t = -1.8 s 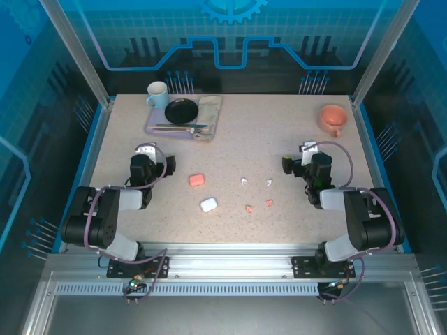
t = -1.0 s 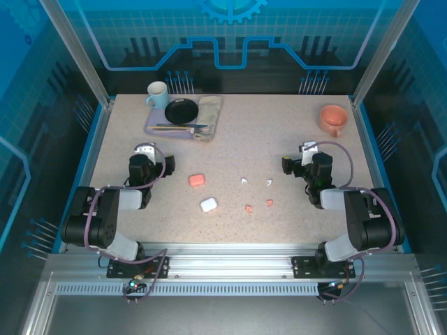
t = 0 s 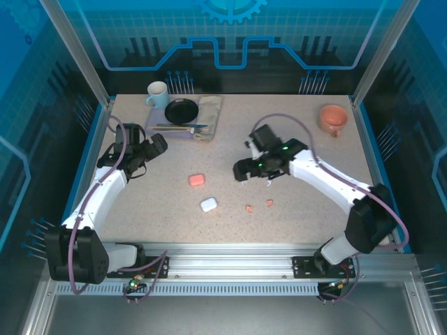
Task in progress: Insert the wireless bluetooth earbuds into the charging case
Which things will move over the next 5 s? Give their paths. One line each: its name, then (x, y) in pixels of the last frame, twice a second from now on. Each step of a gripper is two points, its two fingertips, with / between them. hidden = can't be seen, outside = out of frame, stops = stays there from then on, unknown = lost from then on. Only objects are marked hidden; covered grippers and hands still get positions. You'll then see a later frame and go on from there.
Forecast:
white charging case: (209, 204) (209, 204) (209, 204) (209, 204) (209, 204) (210, 202) (218, 176) (217, 167) (214, 163) (211, 160) (211, 161)
robot's left gripper: (138, 156)/(160, 143) (139, 162)/(159, 147) (138, 162)/(158, 147) (138, 161)/(158, 146) (138, 161)/(158, 146) (140, 160)/(160, 145) (157, 170)/(172, 155) (184, 182)/(195, 172) (199, 178)/(210, 172) (204, 167)/(213, 163) (208, 163)/(214, 160)
robot's right gripper: (239, 175)/(261, 171) (203, 209)/(223, 199) (198, 209)/(218, 200) (201, 208)/(220, 201) (202, 208)/(218, 202) (203, 206)/(217, 201) (210, 175)/(224, 176) (212, 159)/(225, 166) (208, 155)/(220, 164) (206, 154)/(216, 164) (206, 156)/(216, 166)

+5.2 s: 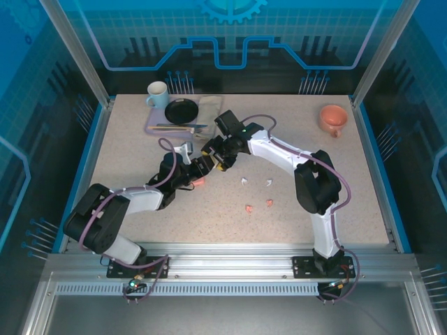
white charging case: (211, 161) (212, 161) (214, 159) (217, 158) (218, 159) (219, 160) (219, 160) (219, 160) (220, 159) stops
robot's left gripper: (209, 162)/(214, 160) (210, 162)/(213, 160) (214, 163)/(217, 162) (215, 160)/(217, 160) (217, 163)/(219, 162) (217, 163)/(219, 162) (218, 162)/(219, 162) (218, 161)/(220, 161) (218, 161)/(220, 161) stops
robot's right gripper: (205, 155)/(216, 166) (205, 155)/(216, 166) (230, 129)/(244, 145) (240, 150)/(253, 153) (221, 159)/(233, 158) (233, 157)/(245, 157) (235, 156)/(245, 155) (222, 159)/(232, 158) (227, 160)/(238, 161) (237, 159)/(243, 160) (232, 161)/(236, 162)

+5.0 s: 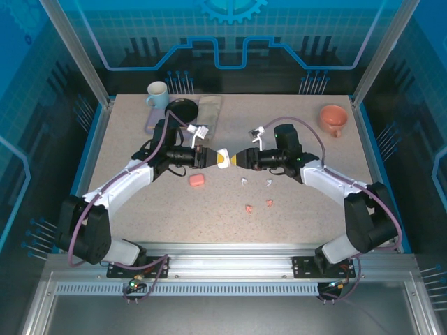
white charging case: (223, 158) (223, 158) (224, 157) (226, 151) (232, 157) (229, 165) (227, 166) (226, 163) (226, 162) (227, 161) (224, 165)
robot's left gripper: (221, 160)/(223, 160) (222, 160)/(224, 160) (223, 159)/(225, 158) (221, 155)/(229, 156) (215, 151)/(223, 152) (218, 158)/(224, 157) (219, 161)/(224, 160) (221, 163)/(225, 161) (222, 164)/(225, 162) stops
robot's right gripper: (232, 161)/(236, 162) (229, 161)/(232, 161) (229, 161)/(229, 161) (231, 153)/(231, 153) (241, 158)/(241, 158) (238, 162)/(238, 162) (235, 163)/(235, 163) (234, 160)/(234, 160) (233, 159)/(233, 159) (233, 158)/(233, 158) (238, 149)/(245, 143)

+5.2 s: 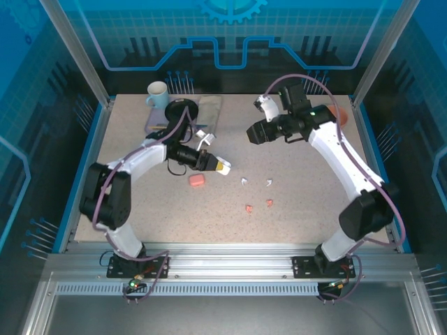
robot's left gripper: (220, 169)/(222, 169) (217, 175)/(219, 178) (216, 168)/(219, 171) (226, 174)/(228, 177) (228, 168)/(231, 173) (222, 167)/(225, 172) (220, 165)/(223, 170) stops
robot's right gripper: (248, 136)/(258, 131) (255, 175)/(268, 175) (249, 181)/(263, 182) (250, 171)/(264, 174) (250, 171)/(264, 174) (240, 174)/(253, 176) (241, 178)/(252, 182) (240, 178)/(250, 181) (241, 180)/(250, 182) stops

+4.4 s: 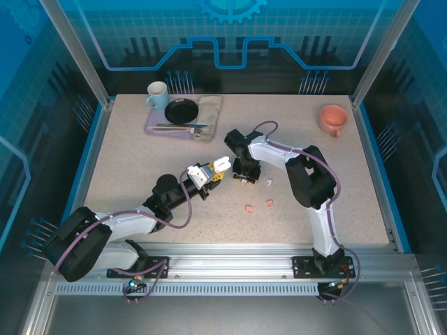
white charging case: (221, 165) (221, 165) (222, 165) (222, 162) (224, 157) (228, 149) (229, 144) (228, 141) stops
robot's left gripper: (219, 167)/(222, 172) (218, 168)/(222, 172) (218, 168)/(221, 172) (218, 166)/(222, 170) (222, 160)/(226, 164) (227, 152)/(230, 157) (227, 148)/(231, 153) (228, 145)/(232, 149) stops
robot's right gripper: (242, 180)/(249, 182) (243, 180)/(248, 181) (247, 175)/(252, 176) (252, 161)/(257, 163) (254, 138)/(260, 139) (235, 142)/(240, 142) (229, 141)/(234, 141) stops

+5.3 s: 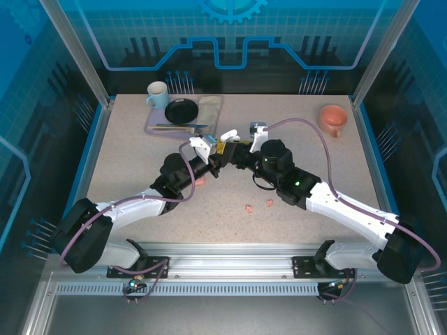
robot's left gripper: (228, 143)/(232, 147) (228, 142)/(232, 146) (228, 142)/(232, 146) (228, 142)/(232, 146) (228, 142)/(232, 146) (228, 143)/(232, 147) (228, 144)/(232, 148) (227, 144)/(231, 148) (228, 145)/(232, 148) (226, 147)/(230, 151) (221, 152)/(225, 156)
robot's right gripper: (226, 143)/(234, 143) (238, 134)/(252, 136) (224, 145)/(237, 147) (221, 151)/(234, 153) (220, 147)/(233, 149) (219, 140)/(231, 143) (222, 137)/(234, 140) (219, 143)/(231, 145) (221, 140)/(233, 143) (249, 133)/(262, 137) (270, 168)/(285, 173)

